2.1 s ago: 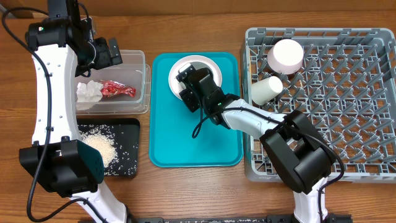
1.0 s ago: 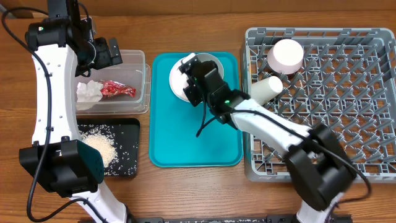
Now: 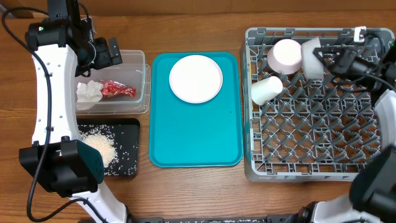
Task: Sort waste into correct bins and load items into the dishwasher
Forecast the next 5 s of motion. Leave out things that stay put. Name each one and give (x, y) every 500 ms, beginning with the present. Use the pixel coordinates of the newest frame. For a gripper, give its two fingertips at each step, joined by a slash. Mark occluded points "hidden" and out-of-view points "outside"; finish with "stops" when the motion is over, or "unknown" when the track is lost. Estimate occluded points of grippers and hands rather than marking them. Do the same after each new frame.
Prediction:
grey-white bowl: (312, 59) (314, 64) (315, 69) (317, 71) (319, 72) hidden hidden (321, 72) stops
pale pink plate: (196, 79) (196, 79) (196, 79) (196, 79) (196, 79) (196, 79) (196, 79) (196, 79) (198, 79) (195, 83) (190, 88)
robot's right gripper: (314, 51)/(314, 51) (325, 62)/(324, 63) (330, 63)/(330, 67) (347, 59)/(347, 67) (339, 55)/(345, 64) (240, 67)/(254, 69) (212, 77)/(230, 75) (208, 71)/(225, 70) (206, 80)/(222, 79) (188, 97)/(204, 94) (174, 113)/(190, 107)

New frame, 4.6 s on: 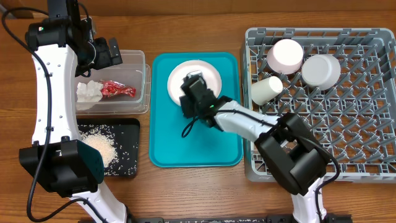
pale pink plate: (194, 84) (189, 89) (183, 94) (183, 93) (187, 89) (190, 85) (228, 64) (302, 63) (340, 72) (322, 85) (304, 98)
robot's right gripper: (185, 103)/(200, 99) (175, 108)/(192, 103) (193, 81)/(211, 78) (196, 92)/(212, 89) (202, 95)/(204, 95) (208, 83)/(208, 83) (259, 53)/(259, 53) (358, 64)/(358, 64) (354, 77)/(354, 77) (332, 80)/(332, 80) (319, 77)/(319, 77)

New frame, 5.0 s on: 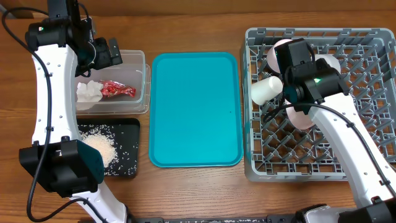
robot's right gripper: (319, 77)/(319, 77) (303, 71)/(321, 63) (245, 62)/(277, 53) (240, 64)/(271, 54) (240, 64)/(271, 54) (240, 64)/(271, 54) (239, 52)/(271, 40) (284, 76)/(330, 53) (295, 126)/(336, 112) (279, 127)/(312, 116) (273, 130)/(304, 123)

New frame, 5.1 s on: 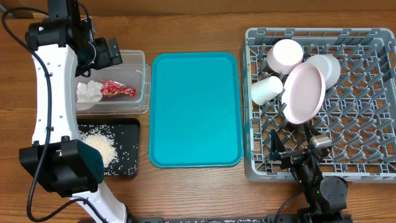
robot's left gripper: (89, 69)/(120, 59) (89, 69)/(120, 59) (89, 69)/(120, 59) (78, 61)/(112, 51) (48, 78)/(93, 66) (69, 126)/(110, 116) (90, 119)/(121, 110) (104, 127)/(133, 122) (107, 129)/(140, 130) (109, 128)/(143, 133) (105, 131)/(139, 131)

